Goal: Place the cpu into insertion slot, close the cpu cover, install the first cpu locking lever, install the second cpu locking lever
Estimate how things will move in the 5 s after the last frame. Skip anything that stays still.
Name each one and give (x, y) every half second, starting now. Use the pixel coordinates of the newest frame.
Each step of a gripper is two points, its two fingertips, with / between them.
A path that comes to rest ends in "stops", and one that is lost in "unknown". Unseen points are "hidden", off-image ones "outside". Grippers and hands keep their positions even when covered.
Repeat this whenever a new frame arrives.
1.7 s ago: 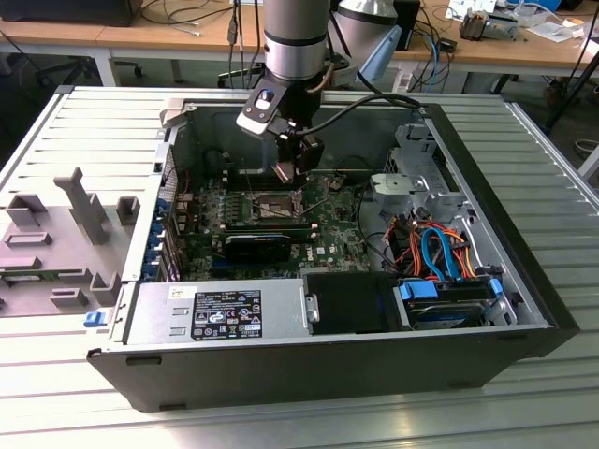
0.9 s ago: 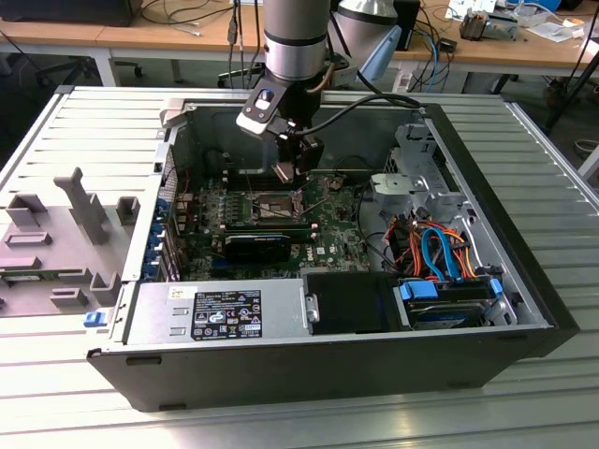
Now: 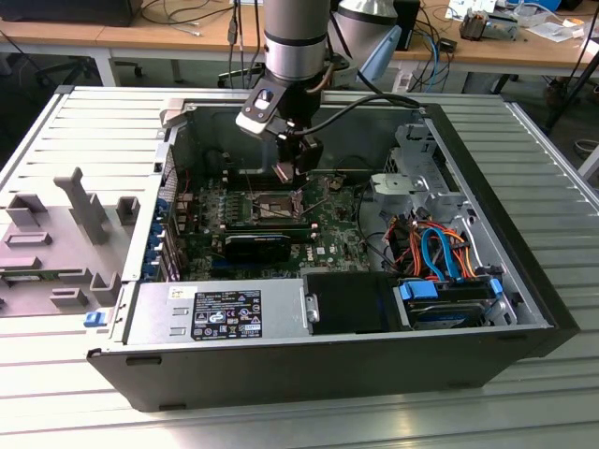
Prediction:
gripper: (298, 182)/(286, 165) (297, 183)/(287, 166) (297, 184)/(287, 166) (296, 185)/(288, 168) (296, 186)/(288, 169) (296, 186)/(288, 169) (295, 188)/(289, 169) (294, 190)/(290, 172) (294, 192)/(290, 174) stops

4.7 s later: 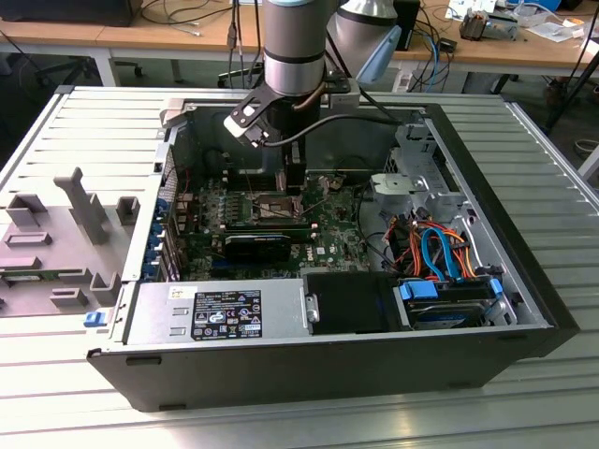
square silver CPU: (285, 181) (284, 183) (283, 184) (282, 185) (281, 187) (279, 190) (277, 193) (276, 196) (274, 199) stops
gripper: (293, 194)/(291, 176) (290, 195)/(288, 177) (288, 196)/(286, 178) (287, 198)/(285, 180) (285, 201)/(283, 183) (282, 204)/(280, 186) (278, 207)/(277, 189) (277, 210)/(276, 192) (276, 213)/(275, 194) stops

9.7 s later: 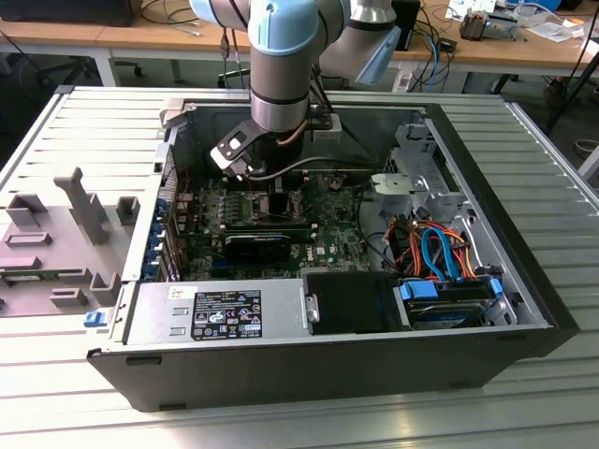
gripper: (276, 218)/(274, 196) (276, 216)/(274, 194) (276, 215)/(275, 193) (276, 209)/(275, 189) (276, 204)/(276, 194) (279, 199)/(279, 198) (282, 199)/(282, 198) (282, 196)/(282, 196) (282, 190)/(282, 190) (282, 186)/(282, 186) (282, 181)/(282, 181)

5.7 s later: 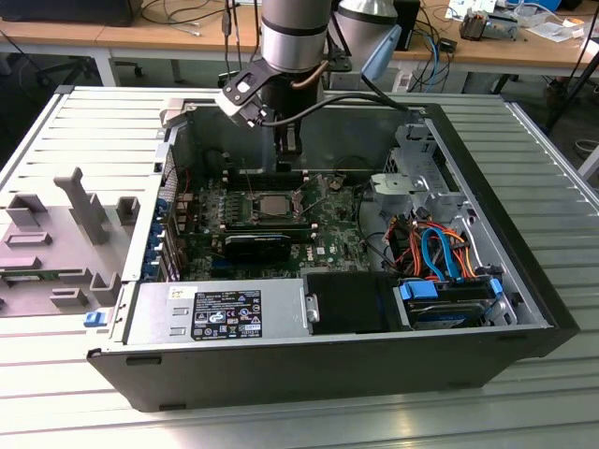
gripper: (283, 172)/(283, 172) (283, 171)/(283, 171) (283, 171)/(283, 171) (283, 171)/(283, 171) (291, 173)/(290, 173) (300, 174)/(300, 174) (310, 175)/(310, 175) (320, 177)/(320, 177) (329, 180)/(329, 180) (335, 184)/(334, 184) (338, 188)/(338, 188)

